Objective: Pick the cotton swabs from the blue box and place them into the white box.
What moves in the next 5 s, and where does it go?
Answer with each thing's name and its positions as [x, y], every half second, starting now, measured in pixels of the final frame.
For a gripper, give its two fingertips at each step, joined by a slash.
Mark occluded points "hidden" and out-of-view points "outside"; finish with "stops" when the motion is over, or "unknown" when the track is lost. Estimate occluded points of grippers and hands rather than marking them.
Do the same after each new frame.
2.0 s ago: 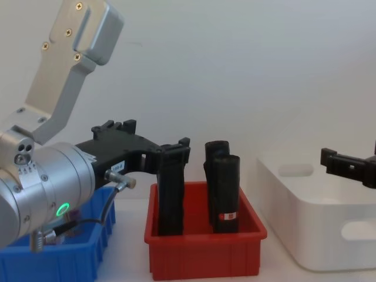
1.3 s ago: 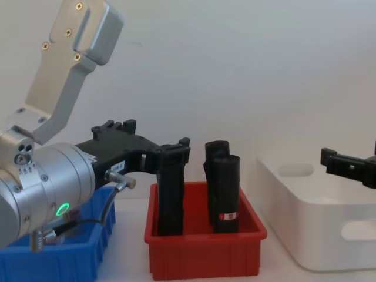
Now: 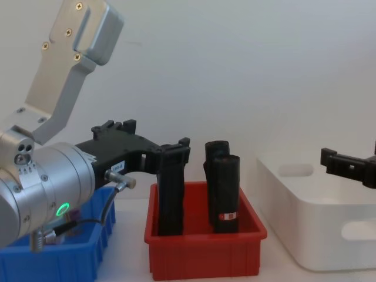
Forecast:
cotton swab jar with teal lid: [48, 236] [48, 236] [48, 236] [48, 236] [48, 236] [48, 235] [51, 233] [53, 231] [68, 209] [92, 175] [115, 140]
left gripper: [186, 150]/[130, 130] [166, 153]/[113, 136] [147, 156]/[95, 142] [108, 172]/[57, 162] [82, 190]/[32, 183] [74, 205]/[26, 198] [74, 210]/[31, 203] [73, 214]/[37, 208] [86, 193]/[54, 188] [110, 155]/[79, 151] [133, 118]/[103, 114]

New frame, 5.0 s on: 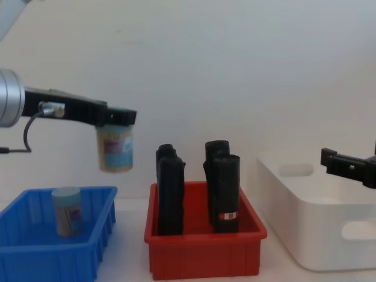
cotton swab jar with teal lid: [115, 140] [142, 127] [150, 122] [151, 121] [153, 120] [153, 120] [153, 120] [153, 120] [150, 119] [149, 119] [175, 113]
left gripper: [133, 118]/[103, 114] [160, 99]/[128, 95] [169, 92]/[135, 88] [170, 91]/[137, 87] [172, 90]/[138, 86] [172, 90]/[138, 86] [172, 90]/[138, 86] [172, 90]/[138, 86] [171, 90]/[138, 86] [177, 91]/[133, 79] [177, 91]/[133, 79]
right gripper: [325, 157]/[375, 149] [325, 157]/[375, 149] [313, 159]/[367, 148] [259, 164]/[316, 149] [211, 166]/[269, 148] [181, 158]/[229, 138] [156, 149]/[201, 131] [137, 144]/[180, 129] [129, 141]/[169, 130] [128, 140]/[166, 130] [153, 136]/[189, 129]

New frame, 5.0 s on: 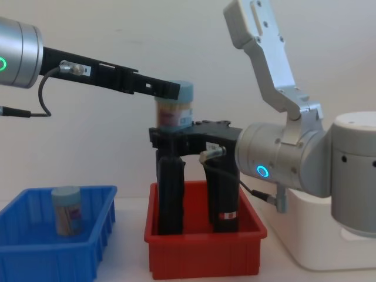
cotton swab jar with teal lid: [175, 113] [219, 107] [309, 99] [337, 109] [349, 124] [334, 173] [318, 218] stops
left gripper: [177, 91]/[133, 79] [177, 91]/[133, 79] [177, 91]/[133, 79] [177, 91]/[133, 79] [177, 91]/[133, 79] [177, 91]/[133, 79] [177, 91]/[133, 79] [177, 91]/[133, 79] [177, 94]/[134, 81] [179, 106]/[136, 92] [182, 123]/[136, 106]
right gripper: [153, 136]/[189, 129] [197, 129]/[234, 123] [282, 121]/[320, 118] [311, 130]/[347, 127] [325, 143]/[359, 140] [313, 152]/[352, 148] [300, 155]/[344, 150] [307, 135]/[353, 131] [314, 120]/[361, 117] [318, 125]/[366, 121] [323, 135]/[372, 130]

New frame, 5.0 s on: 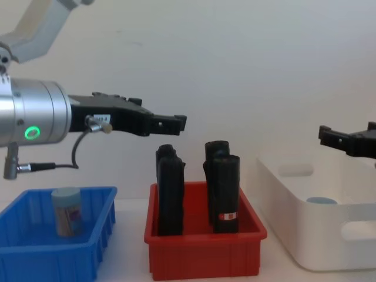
black bag roll with red label: [226, 197] [226, 197] [226, 197] [226, 197] [226, 197] [226, 197] [226, 197] [226, 197] [226, 197] [221, 196] [217, 167]
left gripper: [182, 123]/[136, 106] [184, 142]/[135, 121] [186, 150]/[131, 130] stops
right gripper: [323, 135]/[372, 130] [325, 146]/[375, 140] [325, 156]/[375, 148] [325, 157]/[375, 149] [323, 157]/[375, 148] [304, 160]/[354, 148] [266, 169]/[307, 154] [236, 174]/[274, 160] [210, 177]/[245, 165] [205, 175]/[233, 167] [204, 138]/[233, 134]

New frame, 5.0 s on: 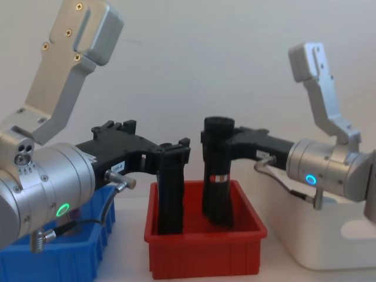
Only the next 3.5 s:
black bag roll with red label: [217, 167] [233, 127] [267, 119] [300, 132] [321, 156] [343, 211] [360, 233] [362, 234]
right gripper: [204, 138]/[233, 134] [222, 95]/[253, 94] [255, 86]/[289, 85] [287, 98]/[322, 97] [303, 111]/[340, 108] [303, 118]/[346, 113] [301, 117]/[348, 111] [300, 115]/[347, 109]

